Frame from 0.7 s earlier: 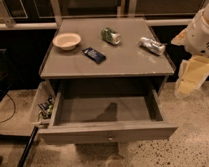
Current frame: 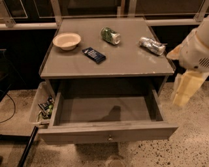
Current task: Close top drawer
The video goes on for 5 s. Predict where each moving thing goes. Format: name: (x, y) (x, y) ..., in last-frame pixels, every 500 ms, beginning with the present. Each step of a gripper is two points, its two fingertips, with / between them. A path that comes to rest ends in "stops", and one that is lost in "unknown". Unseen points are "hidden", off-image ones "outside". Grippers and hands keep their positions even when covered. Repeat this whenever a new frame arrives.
gray wooden drawer: (107, 111) (107, 111) (107, 111) (107, 111) (107, 111) (107, 111) (107, 111) (107, 110) (107, 110) (107, 108) (107, 102)
robot gripper: (167, 56)/(176, 105) (159, 85)/(165, 127) (156, 103)/(159, 131) (154, 115)/(157, 126) (151, 123)/(153, 128) (147, 129)/(148, 133) (142, 134)/(143, 138) (140, 134)/(141, 138) (138, 134)/(139, 138) (138, 131)/(139, 140) (139, 119)/(140, 144)

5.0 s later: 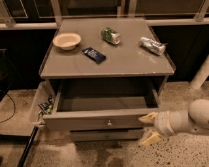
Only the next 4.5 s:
gray wooden drawer: (107, 102) (107, 98) (106, 94) (106, 91) (106, 90) (106, 89) (106, 87) stops
robot gripper: (139, 119)/(140, 144) (138, 111)/(139, 125) (138, 103)/(138, 106) (138, 101)/(139, 104) (139, 100)/(139, 104) (139, 99)/(140, 108) (140, 93)/(142, 121) (146, 85)/(146, 123) (156, 84)/(158, 127) (164, 83)/(167, 130)

